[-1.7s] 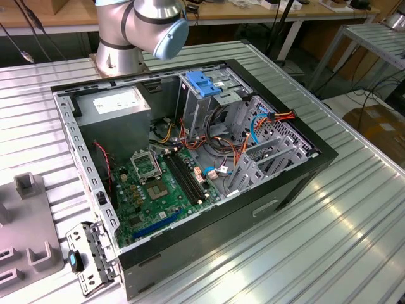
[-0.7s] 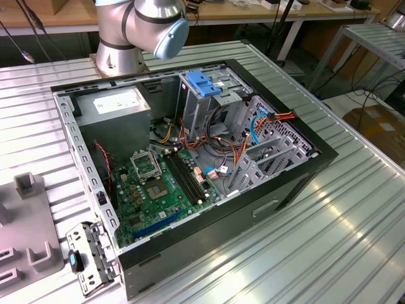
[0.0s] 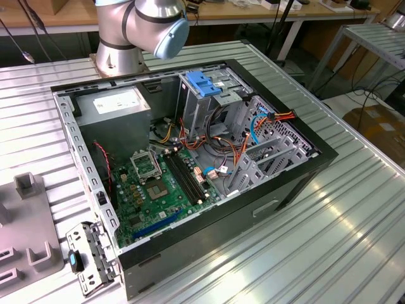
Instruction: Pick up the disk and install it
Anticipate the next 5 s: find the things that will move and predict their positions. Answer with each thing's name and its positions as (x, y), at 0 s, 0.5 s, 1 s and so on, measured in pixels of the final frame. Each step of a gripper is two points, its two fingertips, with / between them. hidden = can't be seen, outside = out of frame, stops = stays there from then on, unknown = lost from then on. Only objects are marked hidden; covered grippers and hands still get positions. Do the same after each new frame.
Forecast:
hard disk in blue caddy: hidden hidden hidden hidden hidden hidden hidden hidden (3, 87) (5, 82) (6, 77)

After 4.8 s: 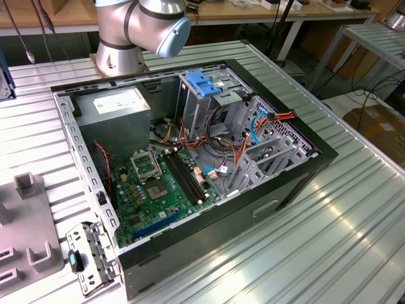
hard disk in blue caddy: (6, 79) (8, 73) (9, 67) (10, 63) (12, 60) (13, 59) (14, 59) (15, 59) (15, 59) stops

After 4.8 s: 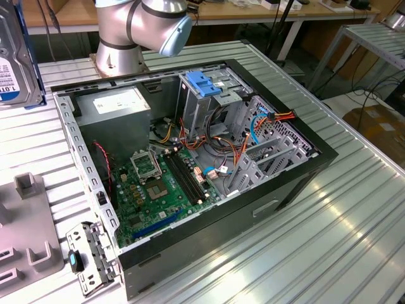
hard disk in blue caddy: (17, 60) (19, 60) (21, 60) (23, 61) (27, 60) (31, 59) (34, 58) (39, 57) (42, 56) (51, 54) (65, 51)
gripper: outside outside outside outside outside outside outside outside outside (8, 27)/(12, 41) (37, 25)/(42, 39)

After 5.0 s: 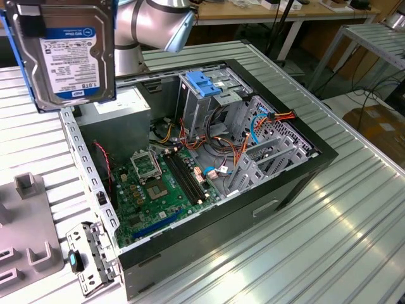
hard disk in blue caddy: (65, 51) (82, 50) (98, 48) (116, 47) (131, 46) (145, 45) (147, 45) (148, 46) (149, 46) stops
gripper: (37, 25)/(42, 39) (55, 24)/(60, 37) (71, 23)/(78, 36) (94, 22)/(101, 34) (111, 21)/(118, 32) (124, 20)/(131, 31) (125, 20)/(133, 31) (126, 21)/(134, 32) (127, 22)/(134, 33) stops

